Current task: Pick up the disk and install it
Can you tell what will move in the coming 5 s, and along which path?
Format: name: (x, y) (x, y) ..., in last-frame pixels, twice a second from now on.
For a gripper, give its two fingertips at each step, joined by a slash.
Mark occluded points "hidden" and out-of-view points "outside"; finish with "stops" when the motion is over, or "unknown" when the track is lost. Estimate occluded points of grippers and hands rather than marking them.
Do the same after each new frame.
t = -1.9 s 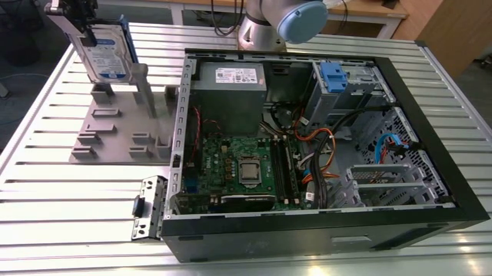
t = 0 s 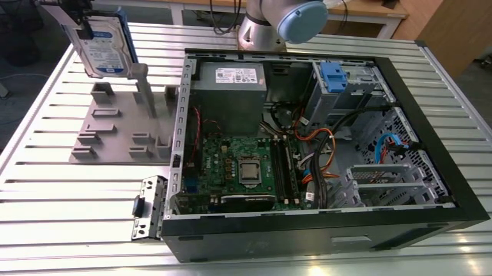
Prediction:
hard disk in blue caddy: (102, 44) (102, 43) (101, 41) (100, 40) (100, 39) (99, 37) (99, 36) (98, 35) (98, 33) stops
gripper: (94, 31)/(90, 40) (94, 29)/(89, 38) (93, 28)/(89, 36) (92, 26)/(88, 35) (92, 25)/(87, 33) (91, 24)/(87, 32) (90, 22)/(86, 30) (90, 20)/(85, 28) (89, 18)/(84, 27) (88, 16)/(83, 25) (87, 14)/(82, 23)

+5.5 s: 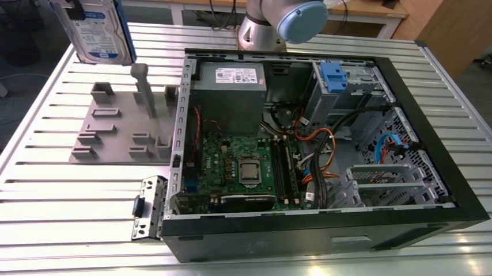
hard disk in blue caddy: (95, 28) (95, 27) (94, 26) (94, 24) (93, 23) (93, 22) (92, 21) (91, 20) stops
gripper: (86, 12)/(81, 20) (85, 10)/(80, 18) (84, 7)/(79, 15) (83, 5)/(78, 13) (82, 2)/(77, 10) outside/(75, 8) outside/(74, 5) outside/(73, 2) outside outside outside

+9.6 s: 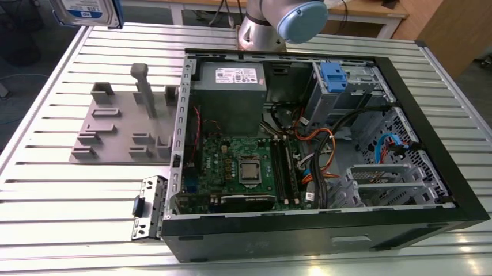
hard disk in blue caddy: (87, 10) (86, 9) (86, 9) (85, 8) (84, 7) (83, 5) (83, 5) (84, 5) (86, 5) (92, 5) (96, 5)

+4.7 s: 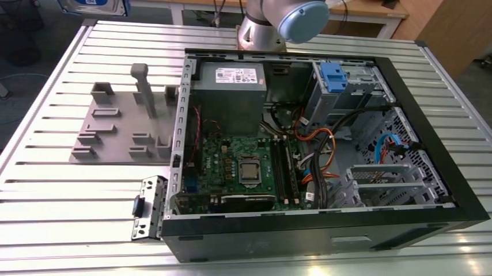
hard disk in blue caddy: (94, 5) (97, 6) (101, 6) (104, 6) (108, 6) (113, 6) (116, 7) (119, 7) (122, 7) (126, 7) (130, 7)

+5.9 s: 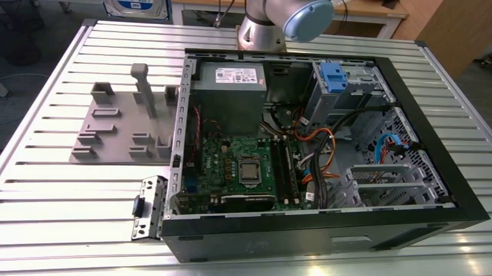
hard disk in blue caddy: (137, 8) (142, 8) (146, 8) (151, 8) (156, 9) (162, 9) (168, 10) (172, 10) (176, 11) (180, 12) (188, 12)

